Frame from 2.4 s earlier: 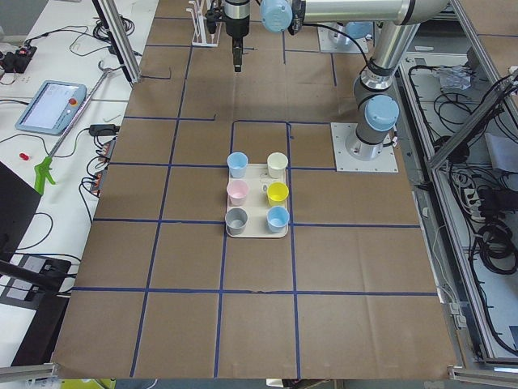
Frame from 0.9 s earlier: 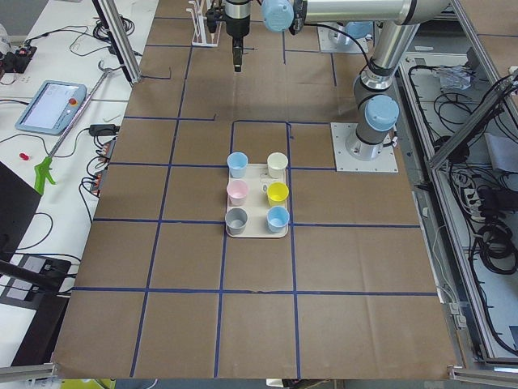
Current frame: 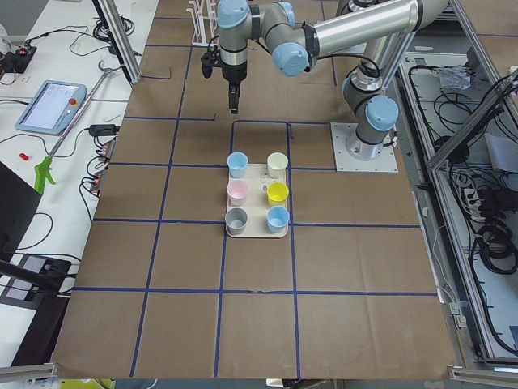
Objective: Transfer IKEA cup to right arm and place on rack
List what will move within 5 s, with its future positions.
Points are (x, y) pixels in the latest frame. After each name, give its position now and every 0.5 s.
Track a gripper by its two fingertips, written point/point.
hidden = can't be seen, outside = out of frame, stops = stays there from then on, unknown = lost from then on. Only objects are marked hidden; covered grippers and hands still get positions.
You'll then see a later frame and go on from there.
light blue cup: (237, 165) (237, 165) (237, 165) (237, 165) (237, 165) (234, 162) (227, 155) (219, 144) (197, 101) (188, 62) (188, 30)
robot's left gripper: (235, 114)/(237, 95) (235, 134)/(238, 115) (233, 152)/(236, 134) (236, 161)/(238, 143) (240, 163)/(242, 145) (241, 164)/(242, 155) (236, 156)/(236, 156) (222, 136)/(222, 136) (200, 97)/(200, 96) (189, 45)/(189, 44) (199, 25)/(199, 24)
robot's right gripper: (251, 1)/outside (247, 3)/outside (239, 14)/(239, 9) (230, 12)/(234, 15) (229, 8)/(236, 19) outside/(239, 13) outside/(239, 12) outside/(238, 13) outside/(238, 11) stops

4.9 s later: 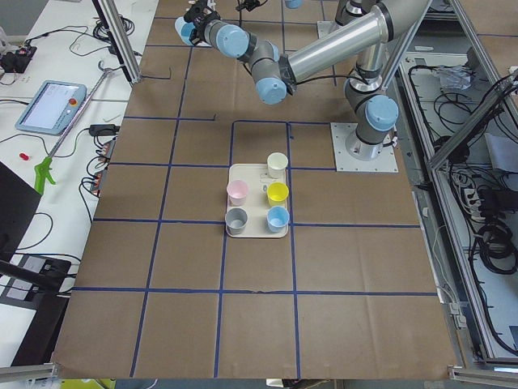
light blue cup: (186, 30) (199, 27) (211, 25) (223, 22) stops
robot's left gripper: (196, 25)/(197, 24) (222, 24)/(222, 23) (234, 20)/(234, 20) (235, 20)/(235, 20) (235, 20)/(235, 20) (234, 20)/(235, 20) (234, 20)/(235, 20) (234, 21)/(235, 20) (234, 20)/(235, 20) (234, 20)/(235, 20) (228, 24)/(235, 18)
robot's right gripper: outside/(237, 10) outside/(236, 9) outside/(235, 8) outside/(237, 11) outside/(241, 19) (229, 6)/(237, 26) (221, 5)/(229, 26) (215, 8)/(224, 29) (213, 11)/(221, 31) (213, 15)/(219, 30) (213, 16)/(219, 30)

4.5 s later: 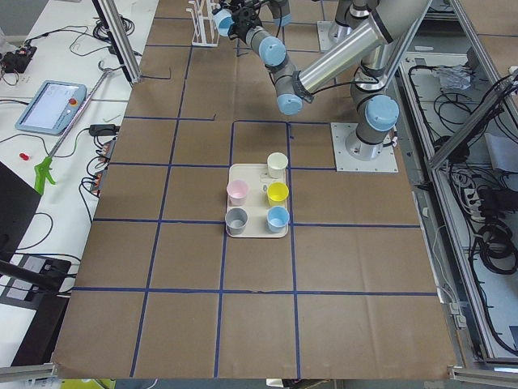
light blue cup: (223, 22) (224, 21) (222, 19) (214, 11) hidden hidden hidden hidden (186, 1) (188, 9) (190, 18)
robot's left gripper: (234, 20)/(235, 20) (228, 24)/(235, 18) (222, 31)/(239, 16) (219, 50)/(234, 33) (200, 66)/(209, 45) (194, 70)/(196, 49) (223, 70)/(222, 53) (235, 71)/(236, 55) (254, 105)/(256, 86) (276, 132)/(277, 113) (276, 145)/(277, 127)
robot's right gripper: (213, 15)/(219, 30) (213, 16)/(219, 30) (213, 16)/(219, 30) (205, 7)/(211, 21) outside outside outside outside outside (177, 2)/outside (179, 5)/outside

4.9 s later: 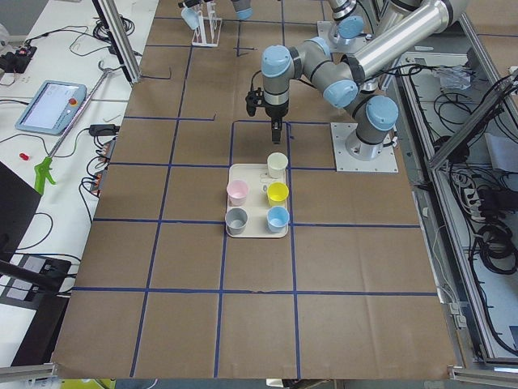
cream cup: (277, 165) (277, 165) (277, 165) (277, 165) (270, 163) (258, 155) (228, 122) (198, 72) (192, 41) (209, 31) (219, 24)
robot's left gripper: (277, 144)/(278, 125) (273, 158)/(274, 140) (278, 166)/(278, 148) (282, 166)/(282, 153) (276, 161)/(276, 161) (261, 147)/(261, 146) (227, 116)/(227, 115) (193, 62)/(193, 62) (200, 30)/(201, 29) (222, 25)/(222, 24) (229, 22)/(230, 22)
robot's right gripper: (179, 6)/outside outside outside outside outside outside/(227, 5) stops

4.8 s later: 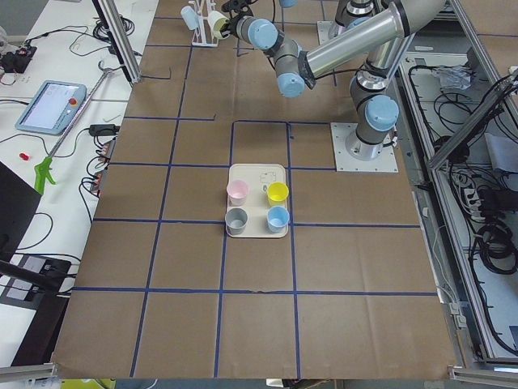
robot's left gripper: (228, 23)/(228, 22) (232, 22)/(233, 21) (234, 21)/(234, 21) (234, 21)/(234, 21) (234, 21)/(234, 21) (234, 21)/(234, 21) (234, 21)/(234, 21) (233, 21)/(234, 20) (228, 24)/(240, 15) (223, 29)/(241, 15) (222, 46)/(237, 30)
robot's right gripper: outside/(227, 7) outside/(227, 8) outside/(230, 18) (224, 4)/(234, 24) (221, 6)/(232, 26) (217, 11)/(228, 31) (216, 14)/(227, 32) (216, 17)/(225, 32) (216, 17)/(225, 31) (212, 13)/(220, 28) outside/(207, 7)

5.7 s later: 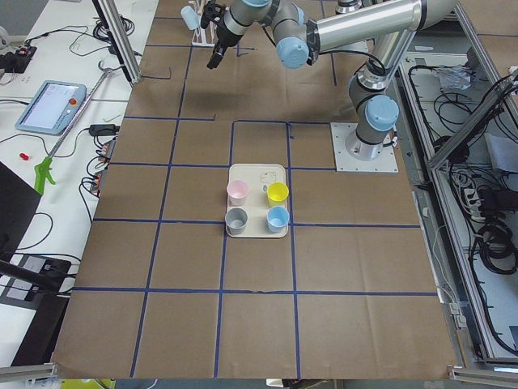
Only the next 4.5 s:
robot's left gripper: (209, 67)/(216, 49) (219, 66)/(225, 51) (232, 70)/(234, 54) (236, 72)/(236, 56) stops

